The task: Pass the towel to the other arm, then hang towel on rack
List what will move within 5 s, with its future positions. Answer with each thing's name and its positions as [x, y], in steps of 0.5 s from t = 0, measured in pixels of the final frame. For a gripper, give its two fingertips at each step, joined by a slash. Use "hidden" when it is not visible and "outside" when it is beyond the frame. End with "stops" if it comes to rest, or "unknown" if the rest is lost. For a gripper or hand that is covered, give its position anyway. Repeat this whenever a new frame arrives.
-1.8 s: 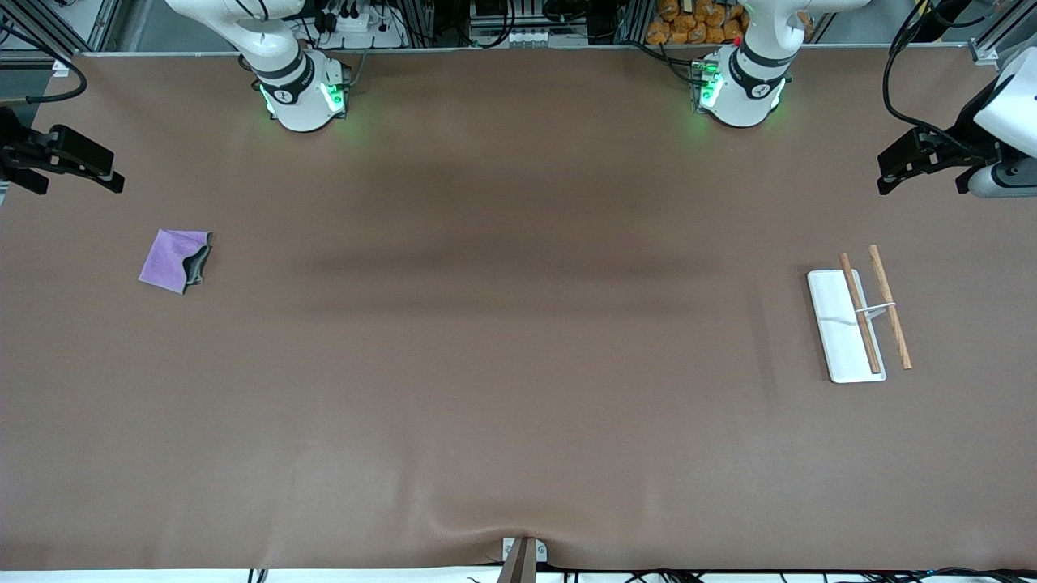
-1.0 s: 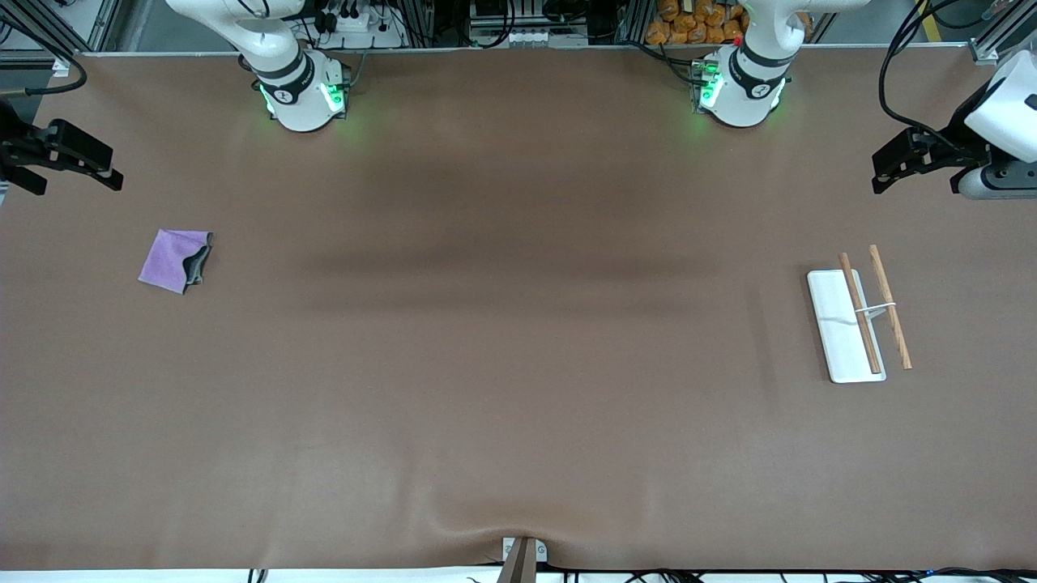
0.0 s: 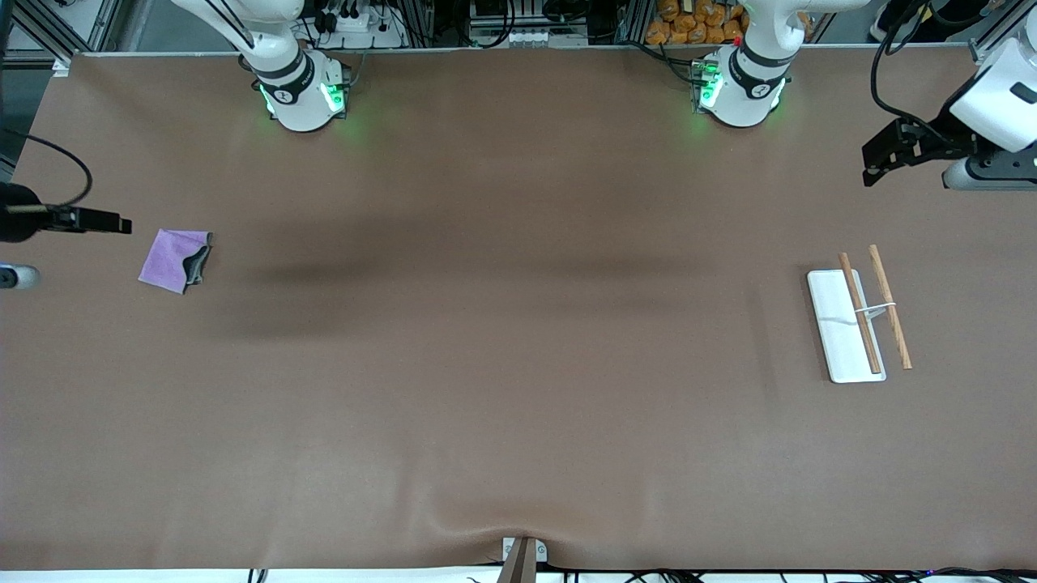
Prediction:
purple and grey towel: [175, 261] [175, 261] [175, 261] [175, 261] [175, 261] [178, 260] [185, 257] [197, 250] [209, 241] [239, 233] [292, 228]
robot's left gripper: [869, 182]/[942, 183] [865, 166]/[938, 167] [859, 170]/[931, 172] [862, 171]/[935, 173] [863, 173]/[935, 175] [864, 174]/[936, 175] [864, 176]/[936, 176] [864, 176]/[935, 177] [863, 178]/[934, 179] [861, 177]/[933, 178] [838, 173]/[907, 173]
robot's right gripper: [74, 225]/[127, 227] [116, 246]/[159, 246] [145, 252]/[183, 246] [157, 258]/[191, 252] [172, 257]/[199, 252] [178, 257]/[200, 253] [191, 253]/[192, 253] [177, 243]/[178, 243] [181, 227]/[182, 226] [208, 213]/[209, 213] [266, 205]/[267, 205]

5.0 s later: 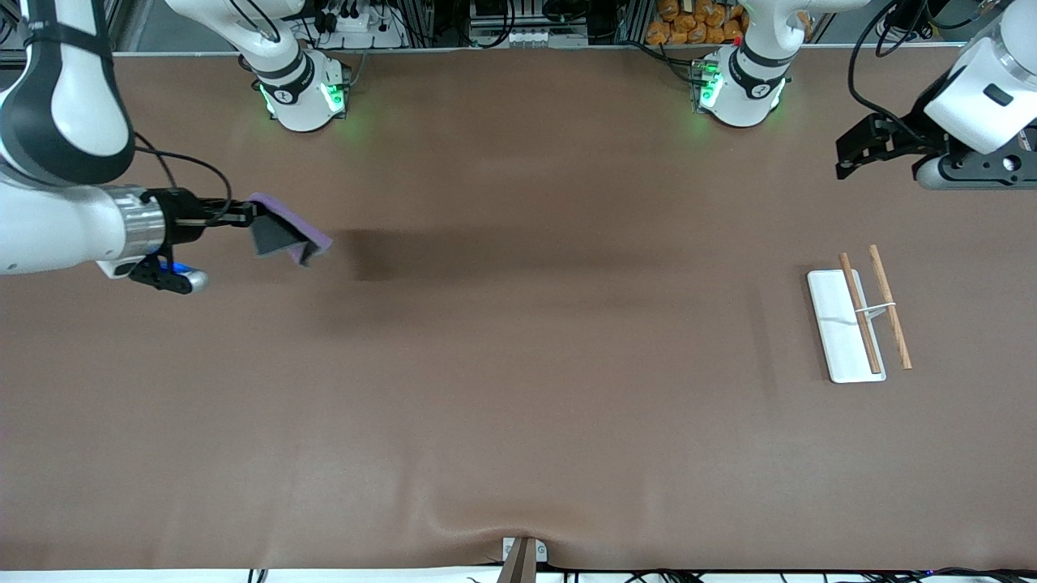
purple and grey towel: [288, 228] [352, 224] [417, 220] [492, 215] [510, 216] [517, 209] [517, 202] [532, 202] [532, 198] [530, 206] [599, 224]
robot's left gripper: [840, 174]/[909, 174] [758, 165]/[817, 159] [646, 182]/[697, 169] [540, 201]/[584, 182] [502, 218]/[545, 196] [486, 235]/[525, 210] [479, 231]/[520, 207] [496, 210]/[543, 193] [496, 200]/[543, 186] [515, 195]/[528, 191] [558, 202]/[561, 202]
robot's right gripper: [264, 206]/[265, 206] [330, 193]/[331, 193] [406, 191]/[407, 191] [481, 188]/[482, 188] [505, 184]/[506, 184] [516, 178]/[516, 179] [518, 178]/[518, 179] [529, 170]/[529, 171] [529, 168]/[530, 169] [528, 171]/[528, 172] [512, 173]/[528, 186]

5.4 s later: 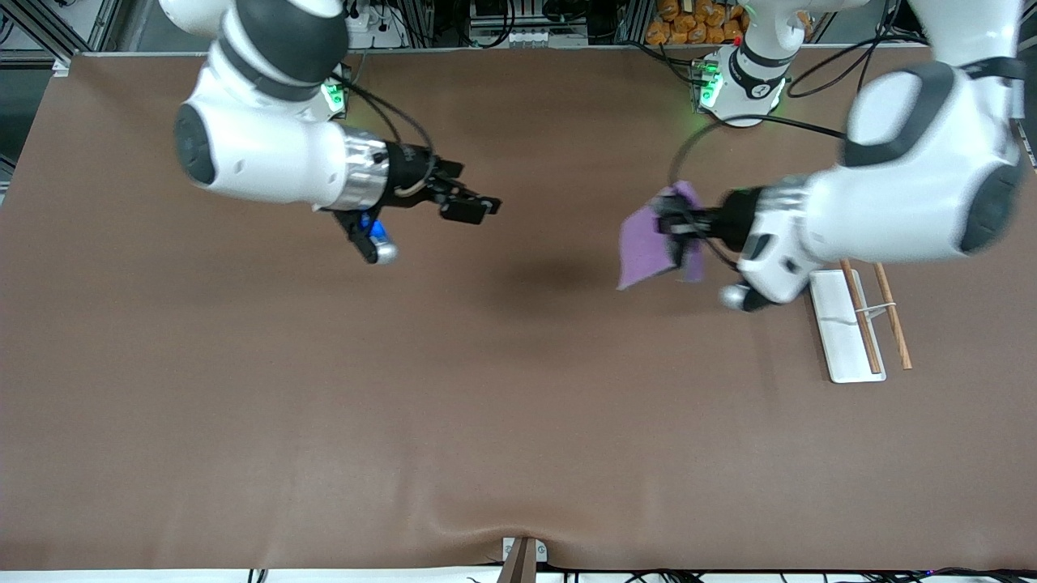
purple and grey towel: [661, 240] [768, 267] [842, 289] [873, 304] [885, 302] [882, 300] [876, 301] [870, 302] [858, 304] stops
robot's left gripper: [656, 224]/[658, 223] [783, 256]/[785, 256] [855, 284]/[857, 284] [877, 296]/[878, 296] [905, 290]/[906, 290] [908, 287]/[909, 287] [890, 294]/[892, 294] [898, 289]/[906, 291] [900, 286]/[927, 292] [946, 266]/[976, 279] [937, 249]/[986, 258]
robot's right gripper: [464, 172]/[498, 204] [374, 191]/[410, 221] [263, 204]/[314, 219] [150, 220]/[205, 224] [117, 218]/[173, 223] [107, 216]/[165, 222] [89, 206]/[148, 211] [80, 208]/[142, 212] [68, 209]/[137, 215] stops

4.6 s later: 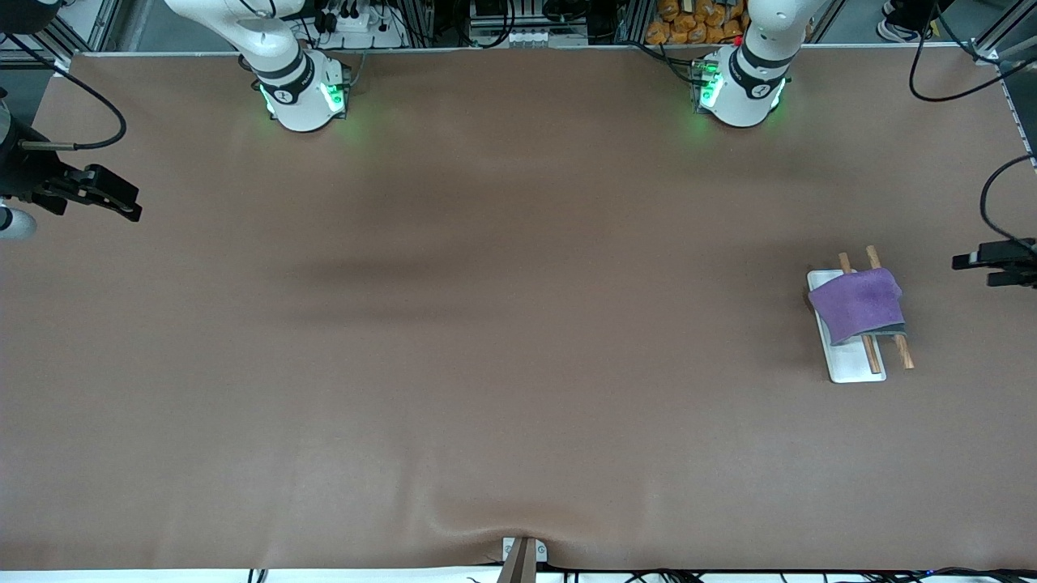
robot's left gripper: [956, 264]/[989, 279] [920, 247]/[971, 251] [862, 232]/[920, 231] [835, 231]/[906, 230] [864, 216]/[935, 212] [859, 195]/[927, 190] [857, 186]/[925, 181] [863, 184]/[932, 179] stops

